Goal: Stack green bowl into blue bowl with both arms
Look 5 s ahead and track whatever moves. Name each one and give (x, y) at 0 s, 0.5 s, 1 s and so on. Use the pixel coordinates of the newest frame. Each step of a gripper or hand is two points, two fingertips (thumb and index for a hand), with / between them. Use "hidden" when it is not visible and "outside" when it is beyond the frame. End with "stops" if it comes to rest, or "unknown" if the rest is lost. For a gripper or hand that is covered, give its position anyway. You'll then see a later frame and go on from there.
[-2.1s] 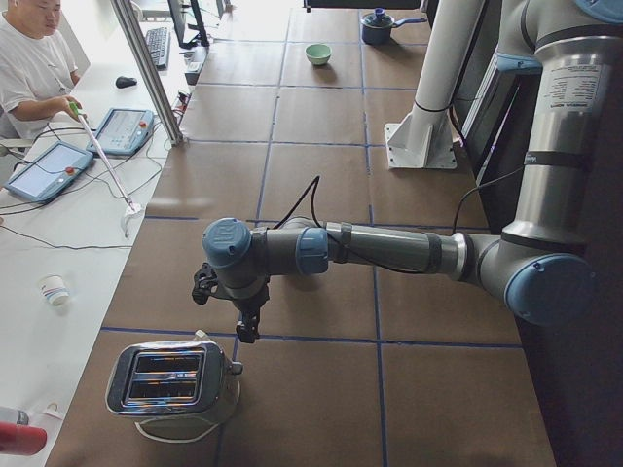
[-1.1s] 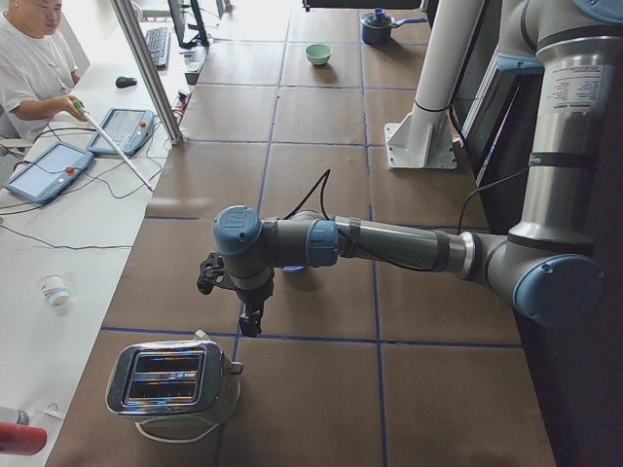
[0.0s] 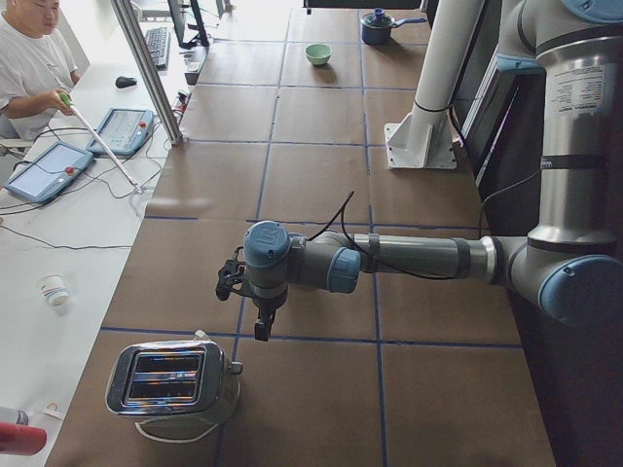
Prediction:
blue bowl: (293, 256) (293, 256) hidden hidden hidden hidden (286, 138) (291, 137) stops
white reacher tool with green handle: (104, 147) (102, 157) stops
robot's left gripper: (268, 334)/(276, 300) (281, 310)/(286, 281) (288, 284)/(289, 258) (286, 284)/(287, 264) (275, 239)/(275, 238) (283, 169)/(282, 168) (292, 149)/(292, 148) (295, 149)/(294, 147) (289, 145)/(287, 130) (283, 143)/(280, 123) (283, 145)/(280, 124)
robot's right gripper: (309, 19)/(305, 13) (309, 22)/(305, 15) (310, 24)/(306, 18) (310, 25)/(306, 19) (310, 25)/(306, 19) (310, 26)/(306, 19) (310, 26)/(306, 20) (311, 27)/(306, 21) (311, 29)/(308, 23) (319, 45)/(316, 39) (320, 57)/(318, 52)

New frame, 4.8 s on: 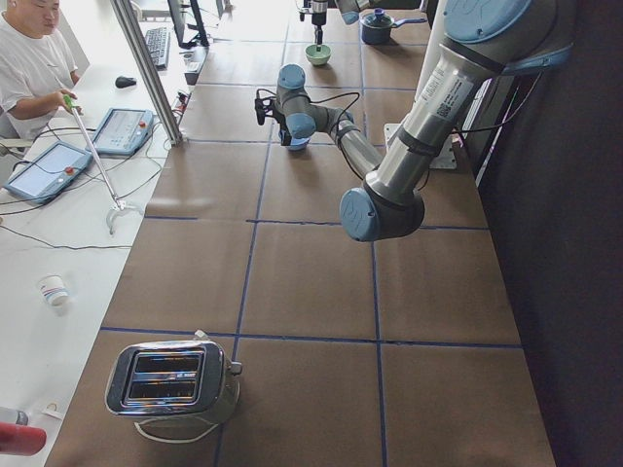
green bowl: (318, 54) (315, 57) (312, 60) hidden hidden hidden hidden hidden (295, 133) stops
white reacher tool with green handle: (98, 161) (107, 158) (116, 156) stops
hand on the left: (70, 92)/(77, 98) (81, 87)/(88, 91) (92, 81)/(99, 84) (69, 59)/(79, 60) (34, 30)/(47, 31) (17, 17)/(32, 18) (26, 26)/(41, 27) (76, 63)/(83, 67) (79, 65)/(87, 70) stops
robot's left gripper: (283, 145)/(280, 124) (283, 144)/(280, 124) (281, 141)/(277, 119) (278, 141)/(273, 118) (277, 143)/(272, 119) (278, 143)/(272, 119) (277, 144)/(272, 120) (280, 155)/(275, 131) (282, 209)/(283, 184) (267, 272)/(278, 244) (270, 316)/(284, 283)
robot's right gripper: (319, 55)/(317, 49) (319, 59)/(318, 56) (312, 59)/(312, 59) (309, 91)/(309, 91) (308, 117)/(308, 117) (302, 122)/(303, 122) (300, 125)/(303, 123) (294, 103)/(304, 100) (284, 55)/(290, 51) (296, 17)/(295, 10) (308, 8)/(305, 1)

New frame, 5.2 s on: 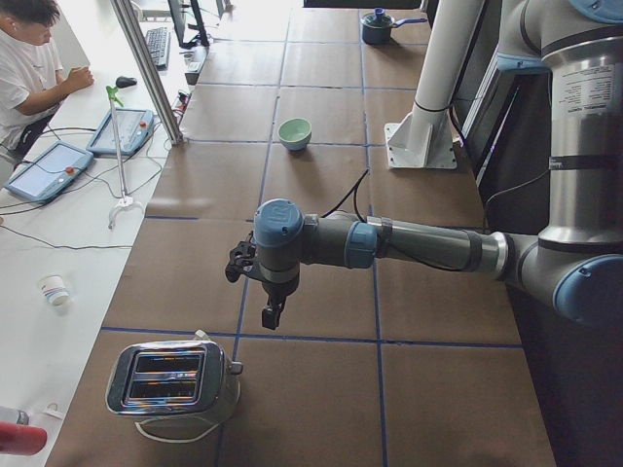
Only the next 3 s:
hand on the left: (82, 69)/(90, 70) (62, 59)/(69, 60) (43, 50)/(48, 49) (28, 42)/(32, 41) (36, 41)/(43, 41) stops
robot's left gripper: (275, 324)/(288, 291) (286, 331)/(297, 297) (285, 337)/(296, 303) (279, 342)/(288, 307) (269, 331)/(279, 296) (259, 320)/(272, 287) (253, 312)/(266, 279)

